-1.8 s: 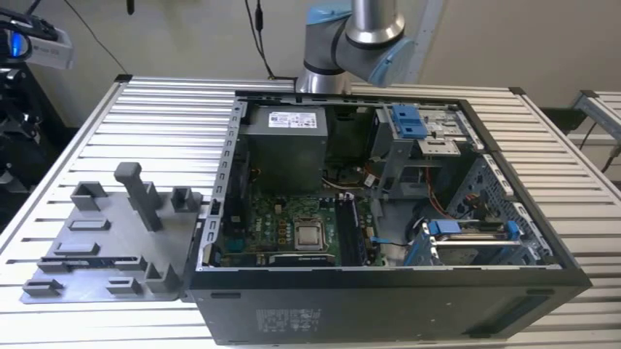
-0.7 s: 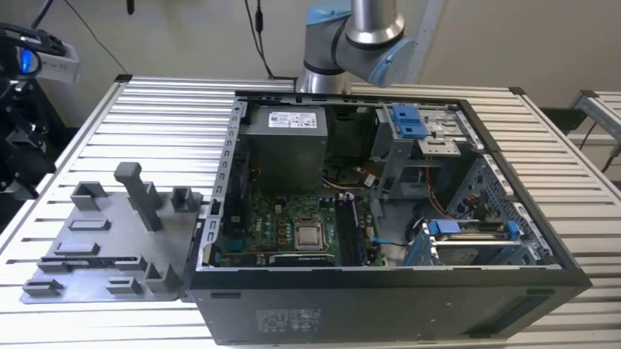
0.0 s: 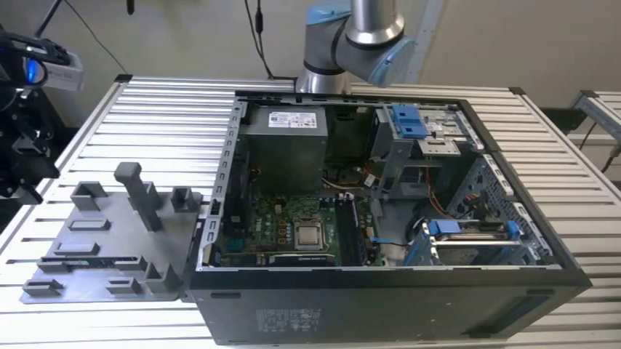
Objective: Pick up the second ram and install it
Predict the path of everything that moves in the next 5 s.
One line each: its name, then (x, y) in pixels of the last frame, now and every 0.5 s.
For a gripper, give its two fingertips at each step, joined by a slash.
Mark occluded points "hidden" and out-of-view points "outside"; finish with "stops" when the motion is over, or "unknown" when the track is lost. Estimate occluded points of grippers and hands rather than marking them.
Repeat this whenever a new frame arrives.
gripper: (50, 178)/(36, 204) (53, 182)/(39, 207) (56, 186)/(43, 211) (60, 189)/(47, 214) (63, 193)/(51, 218) (67, 197)/(55, 222) (70, 202)/(58, 226) (73, 205)/(62, 230) (75, 208)/(64, 233) (77, 211)/(66, 235) (79, 213)/(68, 237)

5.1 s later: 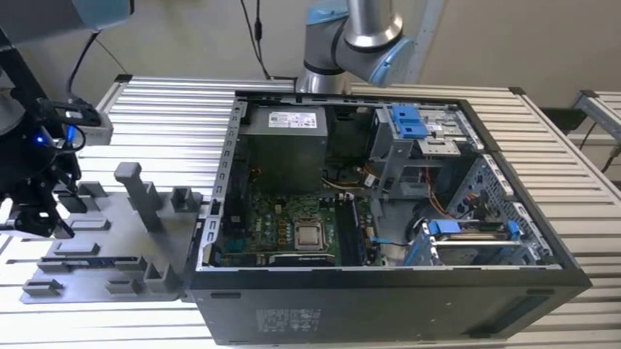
gripper: (79, 213)/(68, 237) (80, 216)/(70, 240) (82, 222)/(72, 246) (84, 227)/(74, 251) (86, 232)/(76, 256) (88, 237)/(78, 261) (88, 238)/(79, 263) (88, 239)/(79, 264) (89, 243)/(80, 267) (91, 246)/(81, 270) (93, 248)/(84, 271)

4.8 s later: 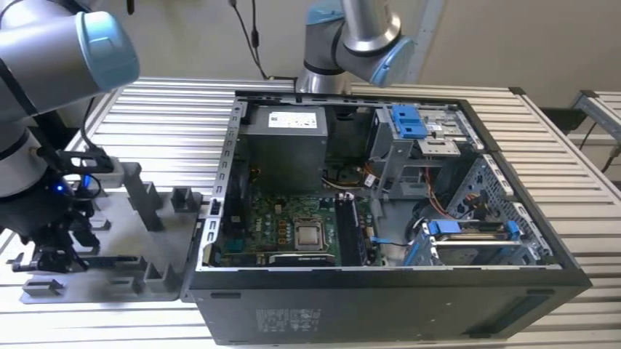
gripper: (92, 247)/(83, 271) (93, 249)/(84, 272) (93, 250)/(84, 274) (93, 251)/(84, 274) (93, 251)/(84, 275) (93, 251)/(84, 275) (93, 252)/(84, 275) (91, 258)/(86, 270) (89, 262)/(88, 265) stops

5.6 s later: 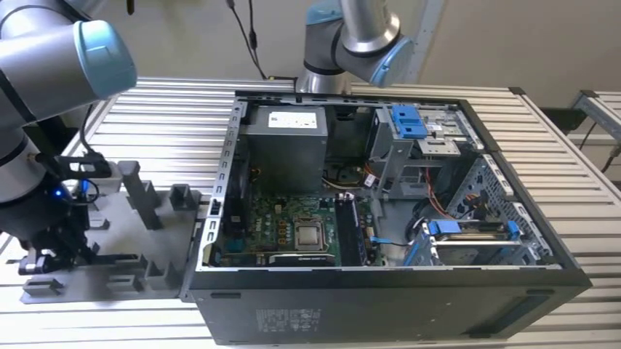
dark RAM stick: (88, 260) (86, 257) (84, 254) (83, 252) (82, 251) (80, 250) (79, 249) (78, 248) (76, 245) (74, 243) (72, 240)
gripper: (88, 261)/(87, 264) (85, 258)/(84, 261) (83, 256)/(82, 258) (81, 254)/(80, 256) (80, 253)/(79, 256) (79, 252)/(78, 254) (77, 250)/(76, 252) (75, 248)/(74, 250) (73, 245)/(72, 248) (71, 242)/(69, 245) (70, 240)/(68, 243)

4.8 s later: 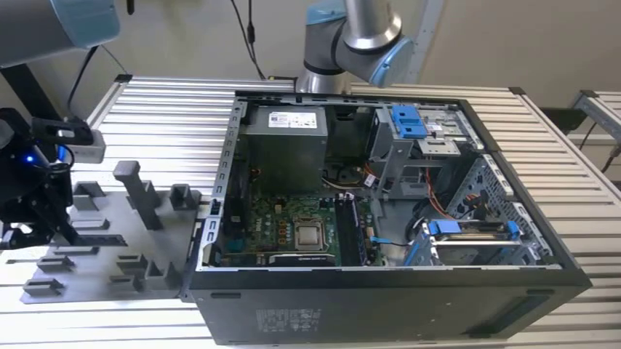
dark RAM stick: (73, 241) (71, 239) (69, 236) (67, 233) (65, 230) (63, 228) (60, 225) (58, 222) (55, 219) (52, 216) (49, 212)
gripper: (70, 241)/(69, 244) (69, 239)/(67, 241) (67, 236)/(66, 239) (65, 234)/(63, 236) (62, 231)/(60, 233) (59, 228)/(58, 231) (57, 225)/(55, 228) (54, 222)/(53, 225) (52, 219)/(50, 222) (49, 216)/(48, 219) (46, 213)/(44, 216)

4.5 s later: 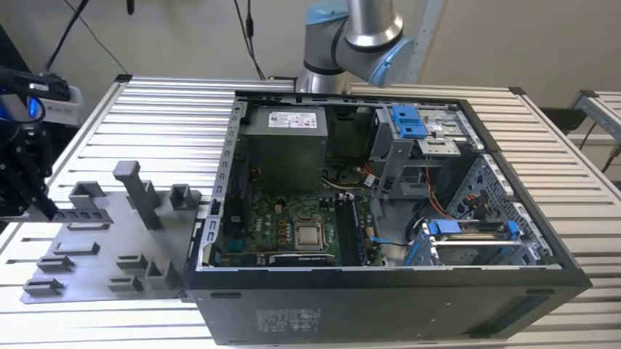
dark RAM stick: (52, 216) (49, 212) (46, 208) (42, 204) (38, 198) (32, 192) (25, 186) (18, 178) (12, 172) (5, 163) (2, 158)
gripper: (49, 216)/(48, 219) (46, 213)/(44, 216) (42, 208)/(40, 211) (37, 203)/(36, 206) (33, 198)/(31, 201) (27, 192)/(25, 195) (22, 185)/(19, 188) (15, 178)/(13, 181) (9, 171)/(6, 174) (1, 162)/outside outside

